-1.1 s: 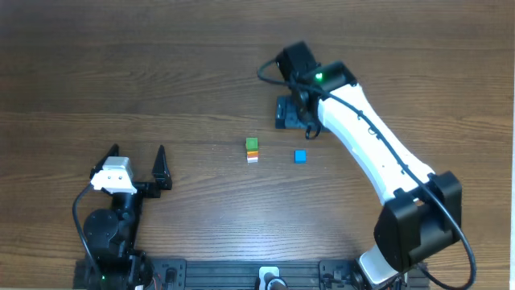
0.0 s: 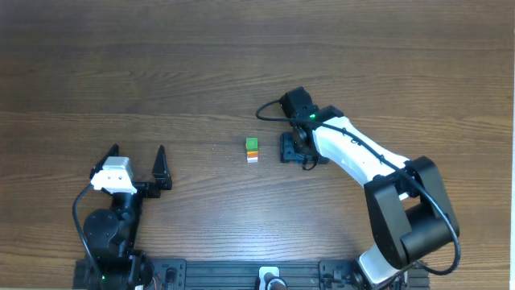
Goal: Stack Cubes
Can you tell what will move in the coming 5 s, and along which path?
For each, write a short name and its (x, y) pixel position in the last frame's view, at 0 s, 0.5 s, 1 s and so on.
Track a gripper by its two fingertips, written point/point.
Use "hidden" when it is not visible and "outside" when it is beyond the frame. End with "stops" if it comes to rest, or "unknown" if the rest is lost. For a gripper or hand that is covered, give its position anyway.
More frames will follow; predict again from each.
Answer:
robot's right gripper: (289, 153)/(313, 154) (294, 155)/(309, 155) (298, 155)/(304, 155) (298, 144)/(304, 144) (258, 123)/(264, 122) (251, 142)/(257, 141) (251, 142)/(257, 141) (250, 140)/(256, 139) (251, 139)/(257, 138) (250, 139)/(256, 138) (245, 140)/(261, 138)

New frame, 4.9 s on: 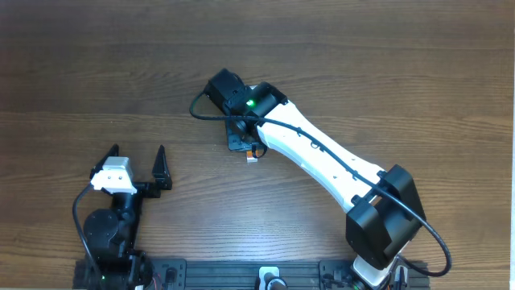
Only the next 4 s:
robot's right gripper: (249, 139)/(257, 138) (235, 141)/(271, 137) (263, 91)/(303, 91) (353, 76)/(397, 83) (362, 128)/(408, 133) (356, 148)/(401, 148) (352, 150)/(395, 150) stops

